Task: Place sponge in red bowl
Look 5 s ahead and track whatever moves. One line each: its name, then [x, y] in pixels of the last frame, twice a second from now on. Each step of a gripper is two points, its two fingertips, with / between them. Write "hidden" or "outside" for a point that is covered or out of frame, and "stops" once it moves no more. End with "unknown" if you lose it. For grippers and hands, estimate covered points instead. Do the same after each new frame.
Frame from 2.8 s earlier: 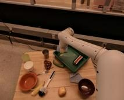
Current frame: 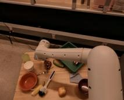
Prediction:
yellow sponge: hidden hidden hidden hidden hidden [30, 69] [29, 71] [29, 71] [29, 73] [30, 73] [31, 73]
robot's right gripper: [39, 58]/[39, 56] [34, 61]/[34, 59] [35, 62]/[35, 57] [34, 61]/[34, 58] [33, 63]/[33, 62] [31, 66]/[31, 65] [29, 70]/[29, 69] [28, 72]/[28, 71] [29, 72]/[28, 72] [30, 73]/[29, 71] [31, 76]/[29, 69]

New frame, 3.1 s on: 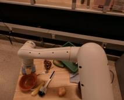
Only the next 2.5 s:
yellow sponge: [28, 71] [29, 72] [29, 73] [30, 73] [31, 73] [31, 74]
robot's right gripper: [28, 71]/[28, 70] [29, 72]/[29, 71] [29, 73]/[29, 72] [30, 73]/[29, 71] [31, 77]/[29, 68] [32, 78]/[29, 67]

